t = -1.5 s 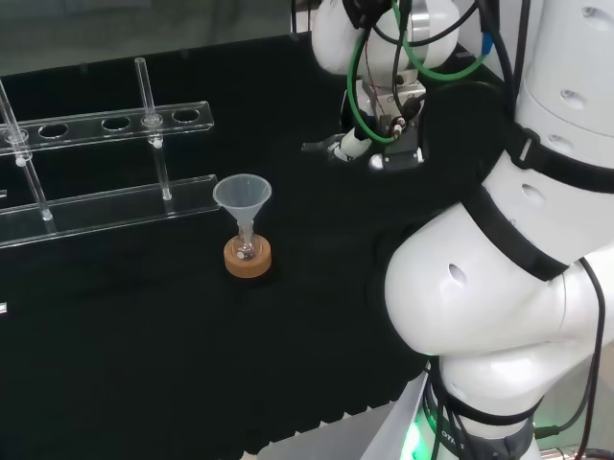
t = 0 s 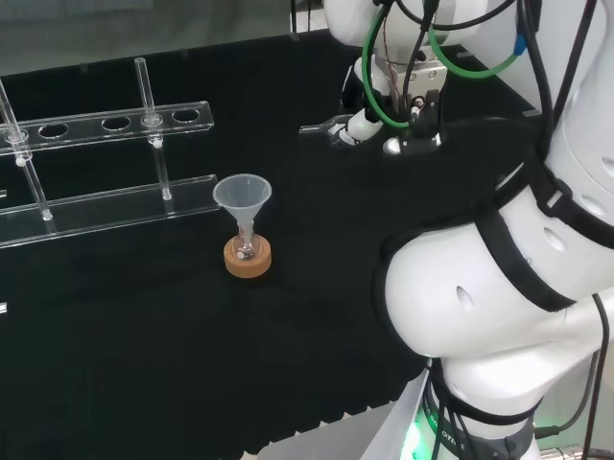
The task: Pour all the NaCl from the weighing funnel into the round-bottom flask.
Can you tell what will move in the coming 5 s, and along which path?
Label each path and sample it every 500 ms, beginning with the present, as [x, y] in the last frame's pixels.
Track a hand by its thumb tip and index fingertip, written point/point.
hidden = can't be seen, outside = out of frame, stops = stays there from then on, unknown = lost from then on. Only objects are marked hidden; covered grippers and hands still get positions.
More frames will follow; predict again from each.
glass weighing funnel: [329, 126] [319, 133] [308, 139] [298, 147] [285, 156] [274, 161] stops
robot hand: [335, 144]/[344, 116] [326, 150]/[332, 122] [318, 156]/[319, 128] [309, 163]/[307, 134] [297, 171]/[293, 141] [286, 177]/[281, 146] [285, 176]/[276, 145] [288, 173]/[277, 144] stops

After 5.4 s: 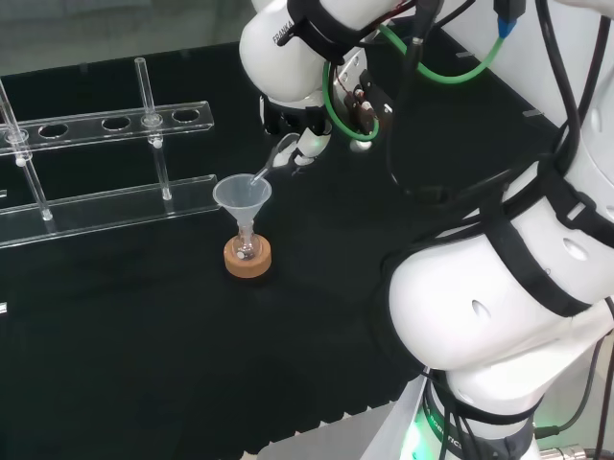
glass weighing funnel: [277, 156] [273, 152] [268, 156] [268, 156] [270, 155] [268, 152] [266, 152] [265, 151] [264, 149] stops
robot hand: [294, 170]/[277, 141] [290, 166]/[272, 138] [283, 168]/[265, 140] [283, 169]/[264, 141] [286, 166]/[266, 139] [285, 164]/[264, 136] [284, 162]/[262, 135] [283, 159]/[261, 132] [282, 156]/[260, 130] [280, 153]/[258, 128] [278, 150]/[256, 126]

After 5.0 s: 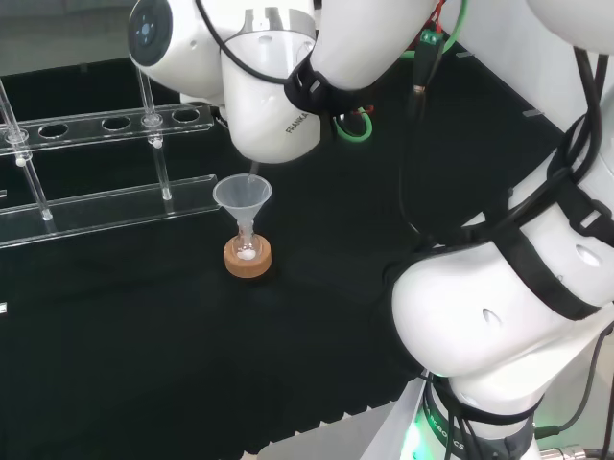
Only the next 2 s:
glass weighing funnel: [261, 147] [256, 151] [254, 152] [265, 142] [273, 133]
robot hand: [278, 150]/[256, 126] [273, 153]/[250, 130] [272, 154]/[248, 131] [284, 148]/[261, 123] [294, 143]/[272, 117]

